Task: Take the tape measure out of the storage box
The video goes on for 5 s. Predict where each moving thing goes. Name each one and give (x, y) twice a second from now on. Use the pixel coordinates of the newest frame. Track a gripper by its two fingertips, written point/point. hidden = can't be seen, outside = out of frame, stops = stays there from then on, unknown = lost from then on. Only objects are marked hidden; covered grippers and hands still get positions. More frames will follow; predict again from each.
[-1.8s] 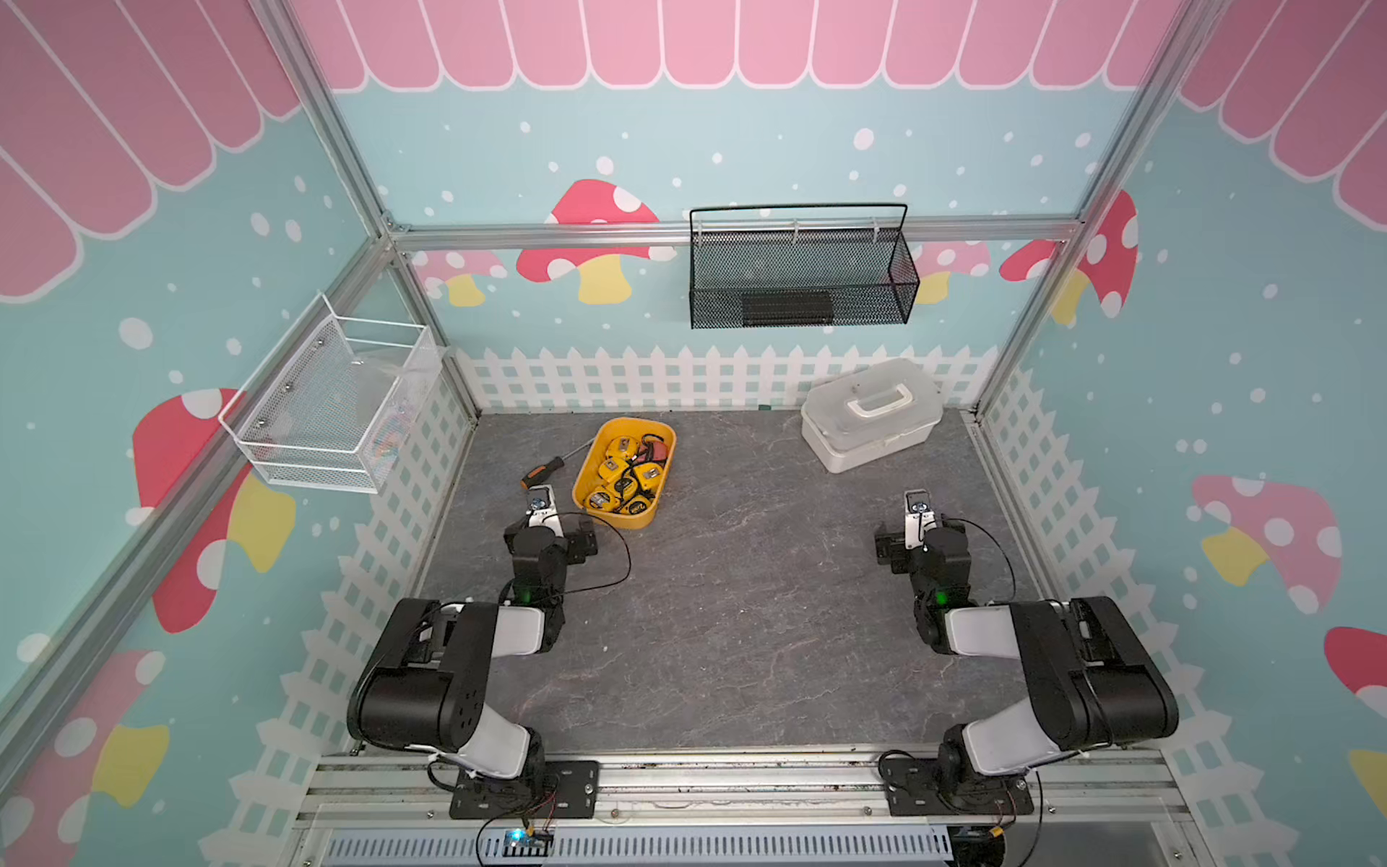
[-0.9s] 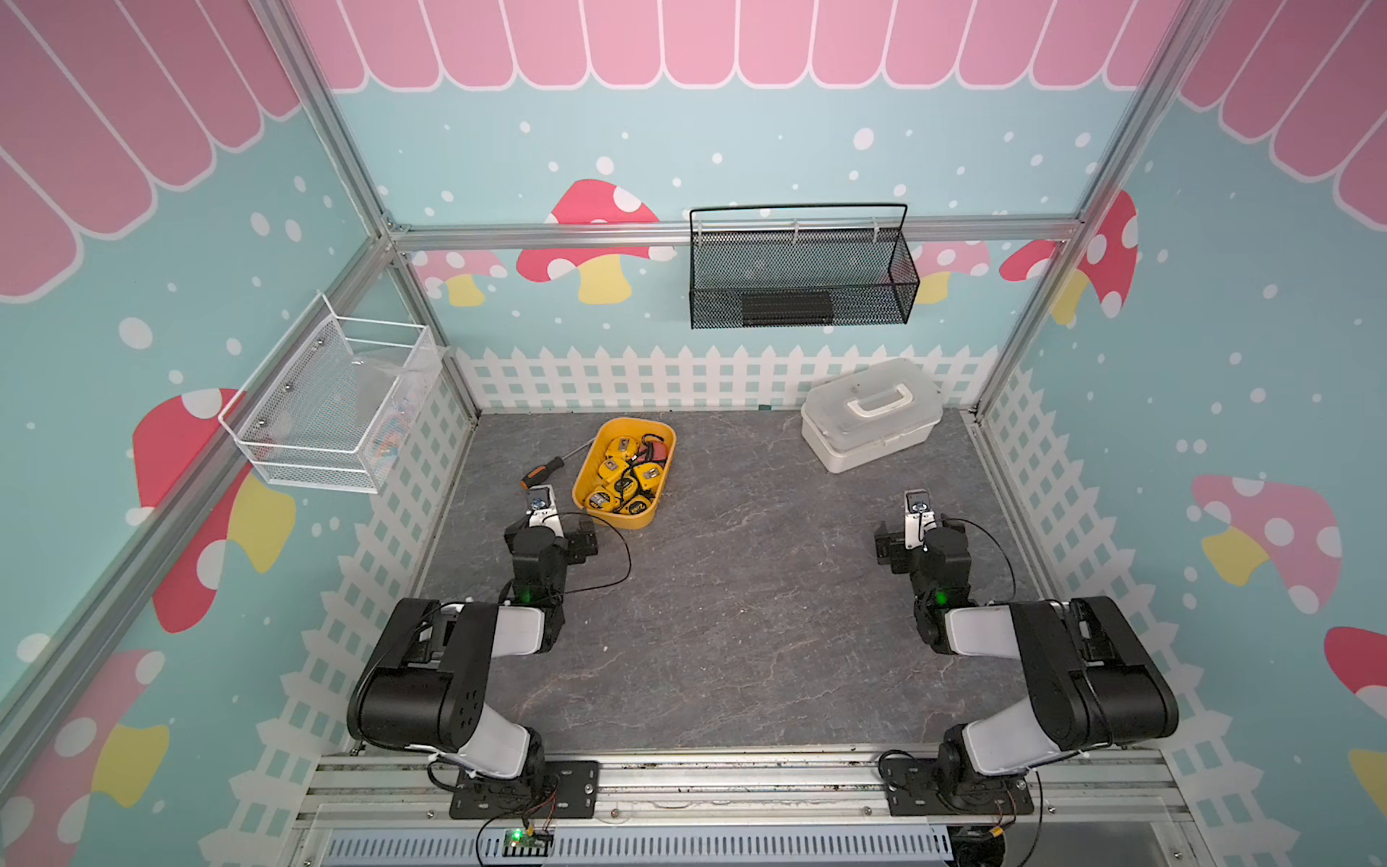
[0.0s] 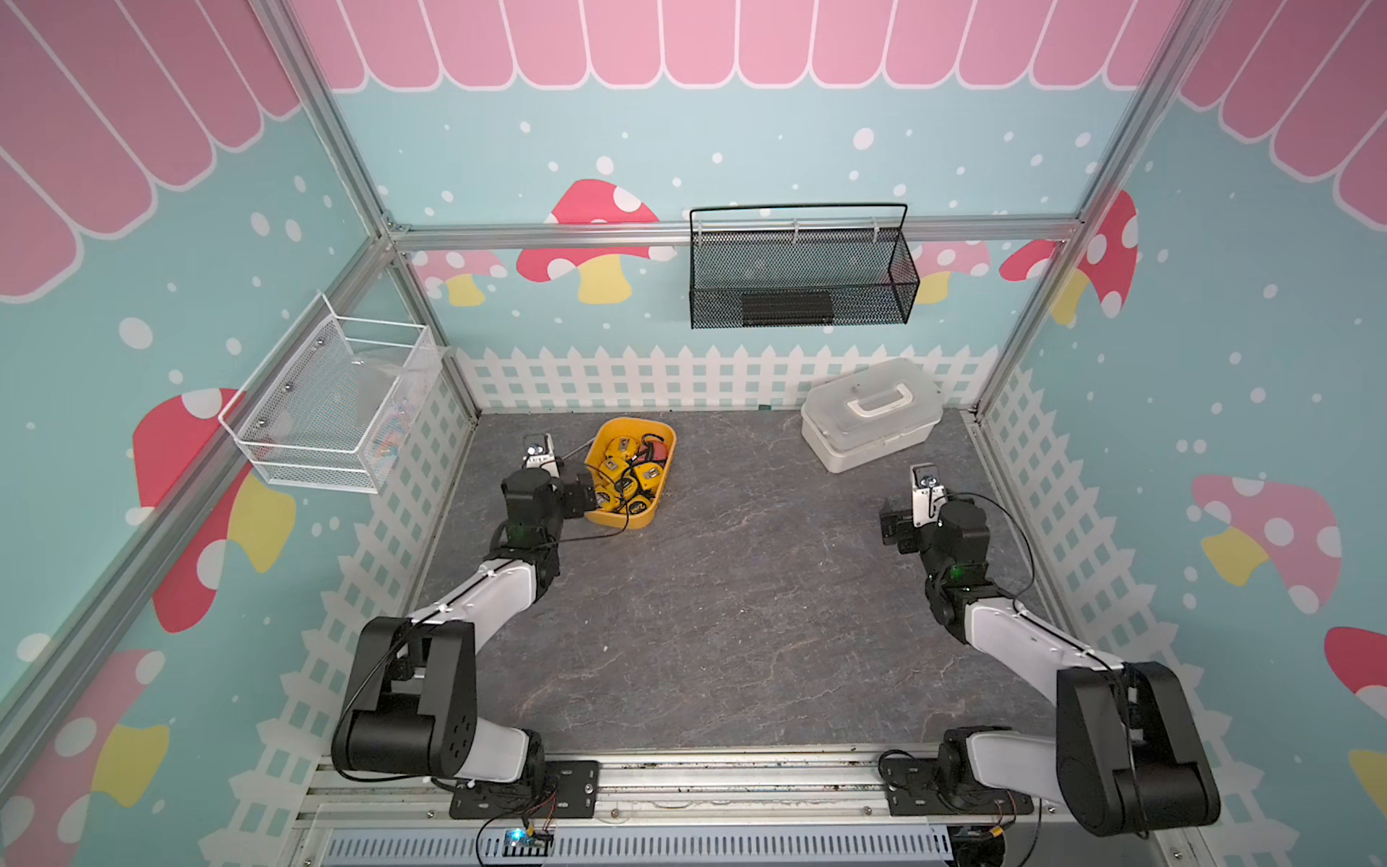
yellow storage box: (624, 473) (624, 473) (627, 473) (639, 478) (661, 494) (693, 521) (724, 550) (733, 569) stops
yellow tape measure: (611, 468) (611, 468) (613, 468) (623, 473) (643, 489) (673, 517) (702, 546) (710, 566) stops
yellow tape measure with black strap: (646, 475) (646, 475) (649, 475) (660, 480) (683, 495) (715, 521) (745, 550) (755, 568) stops
robot's left gripper: (533, 475)/(585, 470) (568, 450)/(595, 449) (588, 468)/(599, 468) (599, 472)/(600, 472) (627, 494)/(628, 493) (653, 521)/(654, 521) (684, 552)/(686, 552) (691, 578)/(693, 577) (646, 547)/(667, 543) (591, 537)/(615, 528) (594, 554)/(619, 545)
robot's right gripper: (888, 502)/(946, 494) (863, 508)/(915, 494) (856, 514)/(906, 500) (855, 518)/(905, 504) (853, 514)/(902, 501) (849, 511)/(898, 498) (835, 514)/(881, 498) (810, 518)/(853, 498) (776, 527)/(813, 498) (729, 579)/(754, 541) (725, 601)/(741, 569)

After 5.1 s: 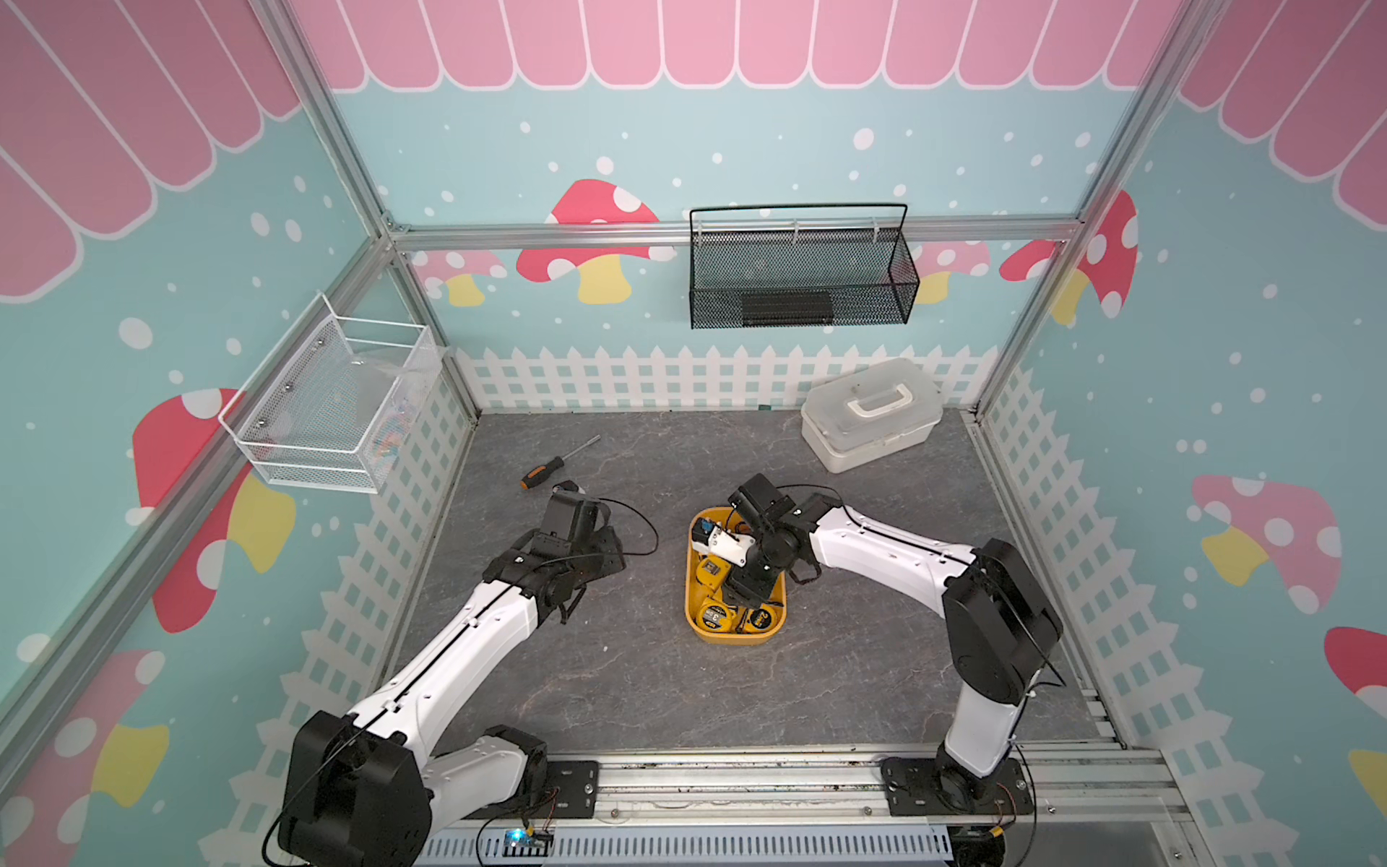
yellow tape measure: (711, 570) (711, 570) (711, 570) (711, 573) (711, 575) (711, 576) (711, 573) (711, 563) (717, 540) (730, 514) (772, 477)
robot's left gripper: (594, 555)/(620, 546) (595, 556)/(620, 547) (594, 557)/(621, 547) (589, 559)/(616, 548) (588, 560)/(615, 550) (588, 561)/(615, 551) (587, 561)/(614, 551) (586, 560)/(614, 549) (593, 562)/(620, 552) (611, 555)/(637, 545) (625, 548)/(652, 539)
robot's right gripper: (726, 601)/(741, 570) (725, 606)/(739, 577) (709, 580)/(723, 551) (707, 588)/(724, 558) (707, 594)/(725, 564) (701, 593)/(722, 564) (703, 588)/(721, 566) (704, 577)/(722, 554) (711, 556)/(729, 534) (720, 532)/(740, 510) (760, 490)/(784, 470)

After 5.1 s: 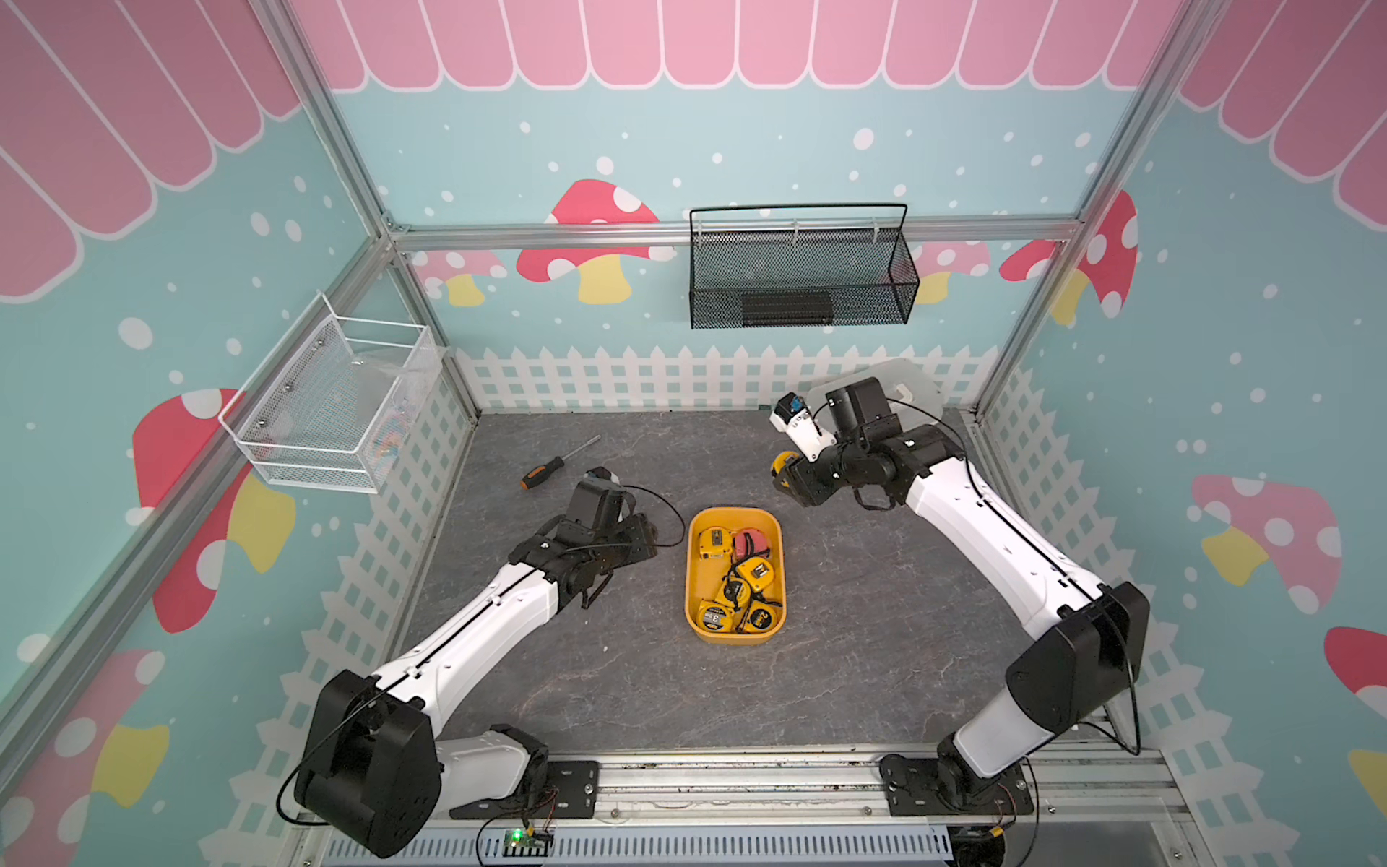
yellow tape measure: (787, 466) (829, 503) (850, 536) (858, 544) stops
robot's left gripper: (628, 541)/(656, 532) (650, 543)/(677, 537) (655, 546)/(682, 540) (660, 546)/(687, 540) (661, 546)/(688, 540) (662, 547)/(689, 541) (681, 540)/(710, 536) (714, 561)/(745, 564) (727, 555)/(758, 558) (747, 561)/(774, 566) (747, 569)/(776, 575)
robot's right gripper: (778, 483)/(803, 464) (828, 524)/(854, 508) (843, 549)/(868, 536) (848, 554)/(874, 543) (848, 554)/(874, 544) (844, 556)/(877, 543) (840, 520)/(882, 505) (827, 515)/(868, 503) stops

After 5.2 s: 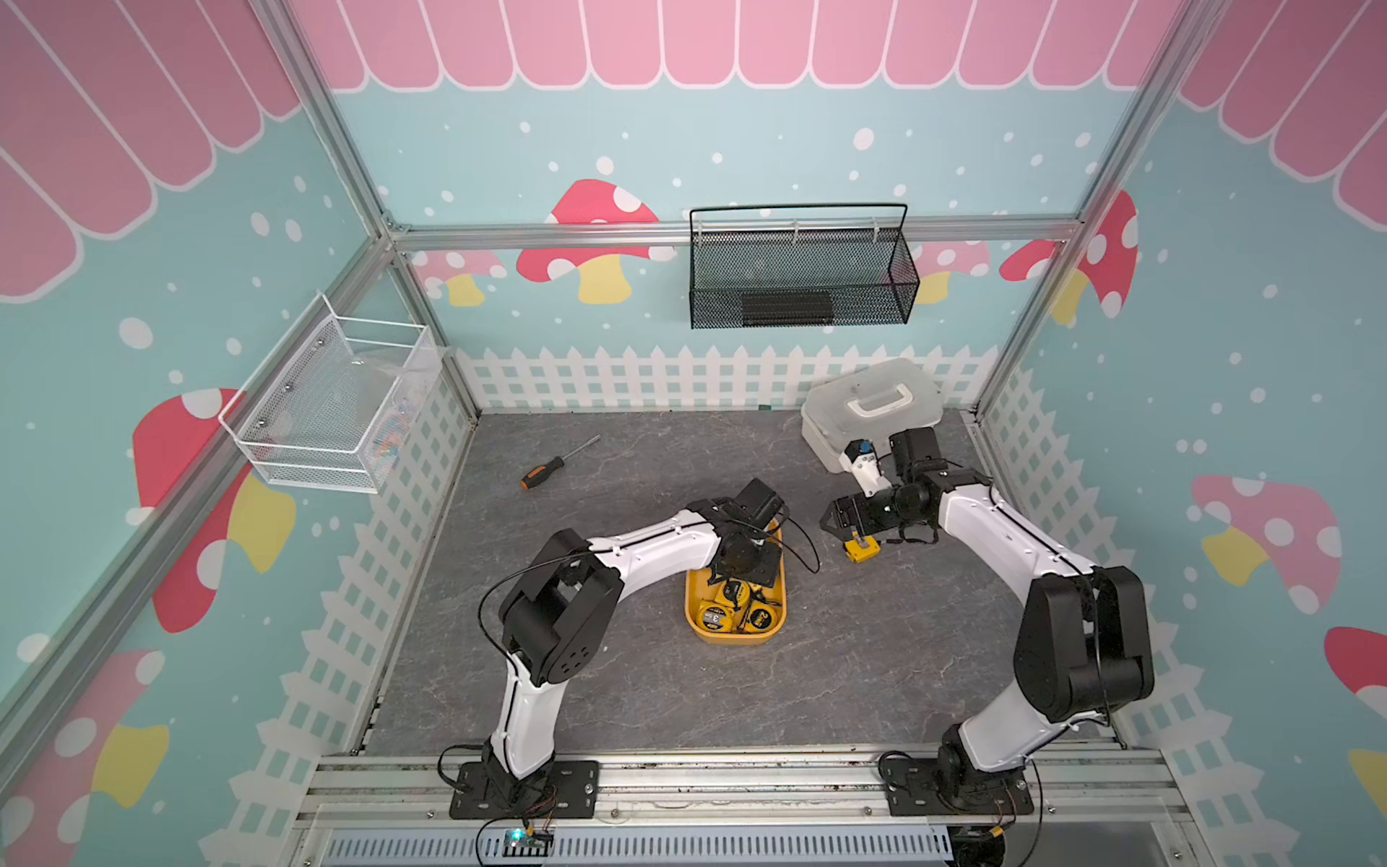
robot's left gripper: (745, 569)/(775, 576) (733, 570)/(763, 577) (741, 572)/(773, 583) (742, 569)/(774, 582) (732, 565)/(764, 578) (736, 573)/(768, 586) (738, 577)/(773, 590) (738, 580)/(774, 593) (741, 590)/(773, 602) (717, 561)/(748, 570) (715, 553)/(749, 567)

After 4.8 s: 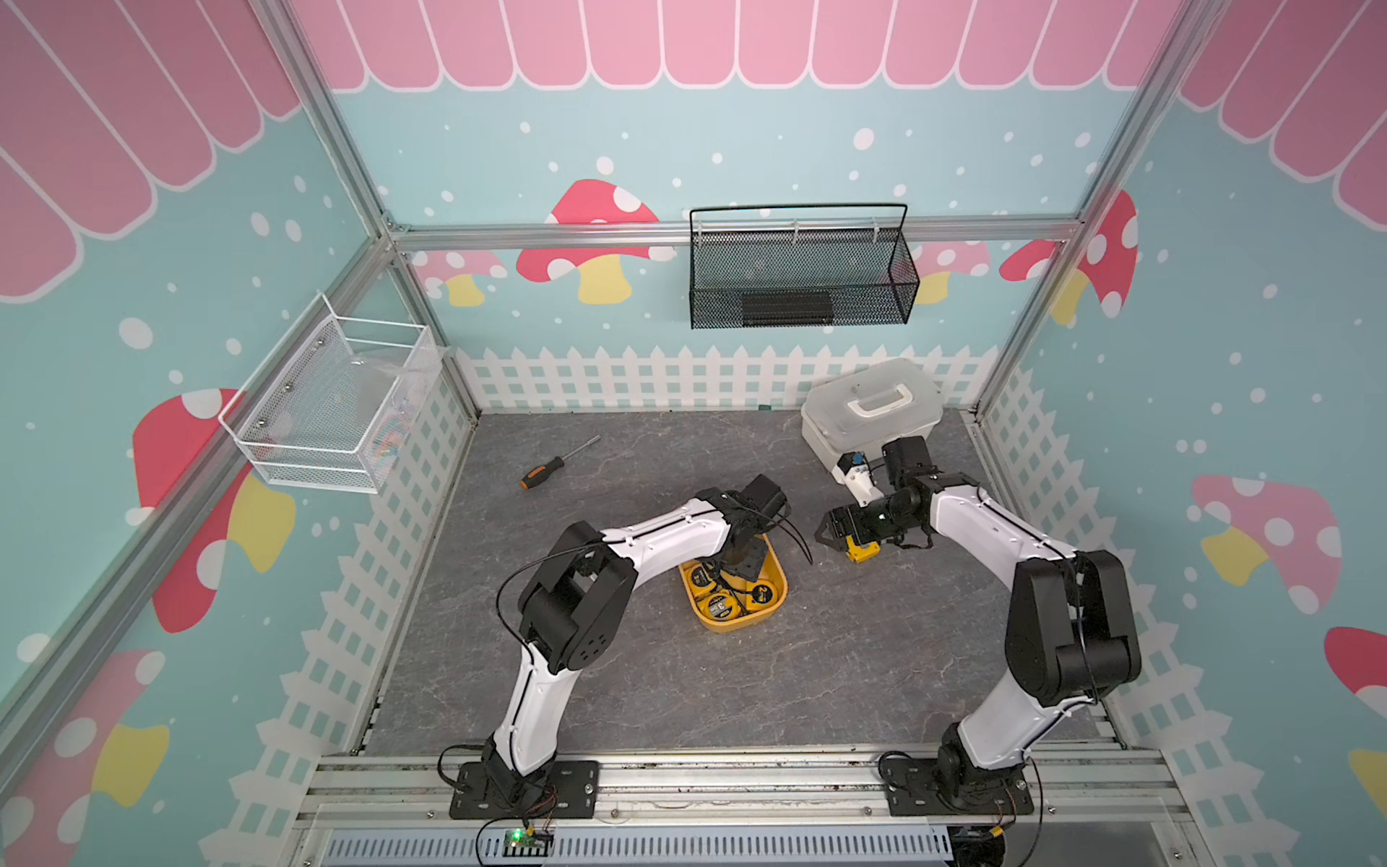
yellow tape measure with black strap: (739, 568) (737, 566) (737, 566) (737, 570) (739, 572) (739, 570) (741, 553) (737, 544) (728, 531) (696, 503) (622, 496)
robot's left gripper: (714, 555)/(748, 567) (723, 542)/(756, 557) (717, 544)/(749, 560) (724, 550)/(754, 566) (728, 555)/(757, 571) (731, 555)/(757, 569) (734, 540)/(760, 553) (727, 533)/(754, 545) (718, 525)/(745, 536) (686, 490)/(715, 499) (610, 487)/(641, 491)

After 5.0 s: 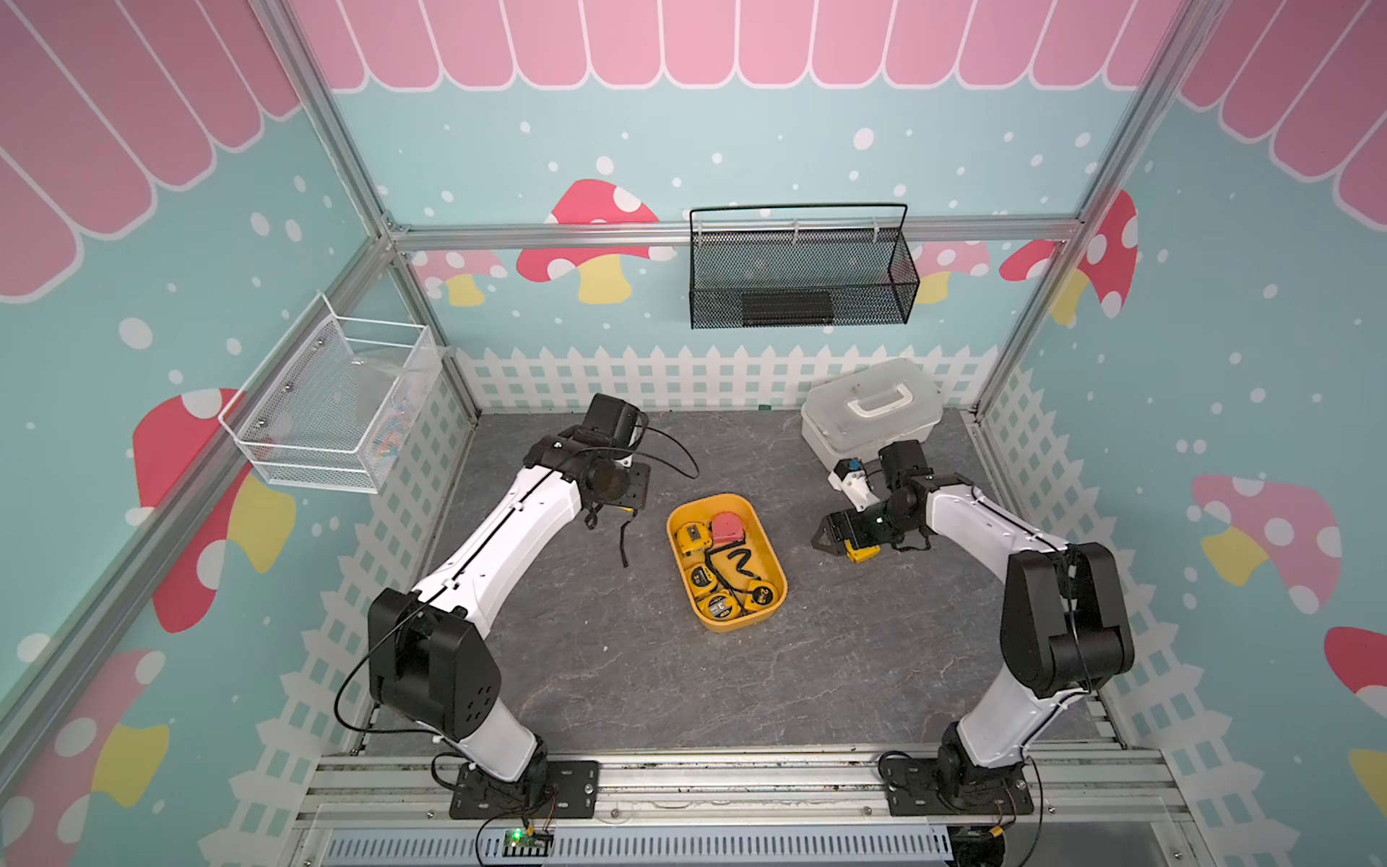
yellow tape measure with black strap: (622, 496) (616, 530) (610, 559) stops
robot's left gripper: (610, 486)/(641, 491) (603, 534)/(632, 537) (600, 553)/(628, 552) (597, 563)/(626, 561) (596, 562)/(626, 561) (595, 561)/(628, 559) (587, 521)/(623, 519) (569, 539)/(606, 533) (568, 553)/(605, 546) stops
robot's right gripper: (814, 544)/(852, 534) (813, 545)/(850, 536) (813, 545)/(850, 536) (813, 545)/(850, 536) (813, 545)/(850, 536) (813, 547)/(851, 538) (793, 532)/(830, 517) (728, 525)/(755, 496) (710, 534)/(733, 502) (709, 538)/(731, 505) (716, 545)/(733, 512)

